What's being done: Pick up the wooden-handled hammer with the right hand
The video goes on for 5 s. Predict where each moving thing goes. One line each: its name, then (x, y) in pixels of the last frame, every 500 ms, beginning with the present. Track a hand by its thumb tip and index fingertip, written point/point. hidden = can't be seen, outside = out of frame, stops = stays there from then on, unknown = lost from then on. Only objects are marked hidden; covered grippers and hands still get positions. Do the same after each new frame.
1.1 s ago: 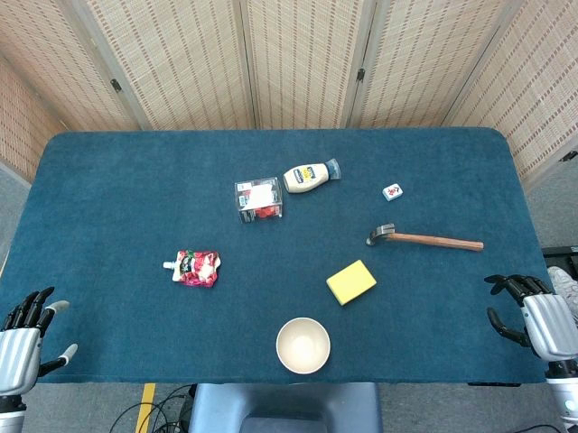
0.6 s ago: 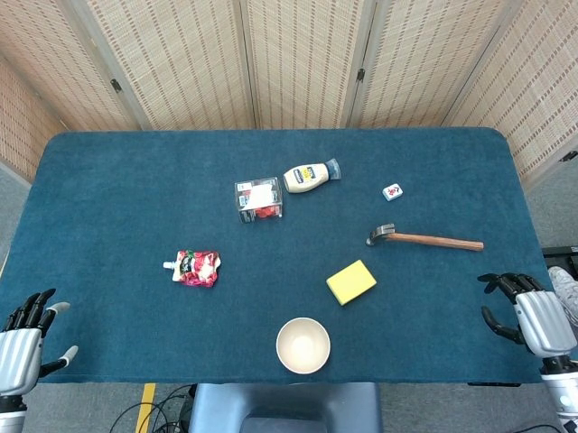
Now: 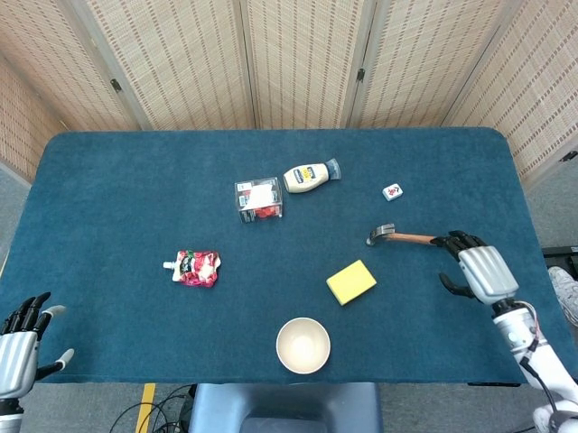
wooden-handled hammer: (423, 238) (423, 238) (423, 238) (423, 238) (423, 238) (423, 238) (424, 238) (423, 239) (414, 247) (401, 263) (403, 271)
left robot hand: (72, 351)/(64, 309) (70, 352)/(62, 310) (68, 353)/(60, 310) (66, 353)/(58, 311) (65, 354)/(57, 312) (64, 354)/(56, 313) (64, 354)/(56, 313) (66, 354)/(57, 312) (65, 355)/(56, 313) stops
right robot hand: (441, 275)/(431, 242) (421, 259)/(413, 221) (404, 250)/(397, 218) (397, 248)/(392, 223) (396, 246)/(394, 226) (397, 244)/(396, 227) (398, 242)/(395, 226) (395, 240)/(390, 226) (383, 251)/(376, 237) (367, 271)/(358, 259) (370, 278)/(361, 265)

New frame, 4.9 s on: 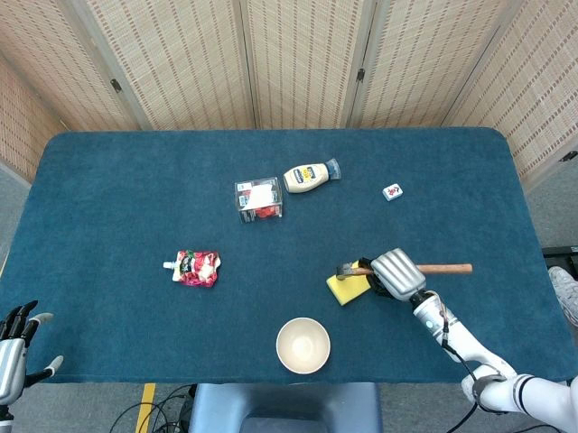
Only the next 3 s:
wooden-handled hammer: (403, 270) (406, 276) (406, 264) (407, 268) (398, 254) (371, 240) (372, 226)
right robot hand: (369, 277)/(360, 264) (372, 281)/(364, 268) (373, 270)/(365, 256) (374, 272)/(365, 259) (366, 255)/(359, 241) (344, 247)/(335, 225) (349, 243)/(337, 199)

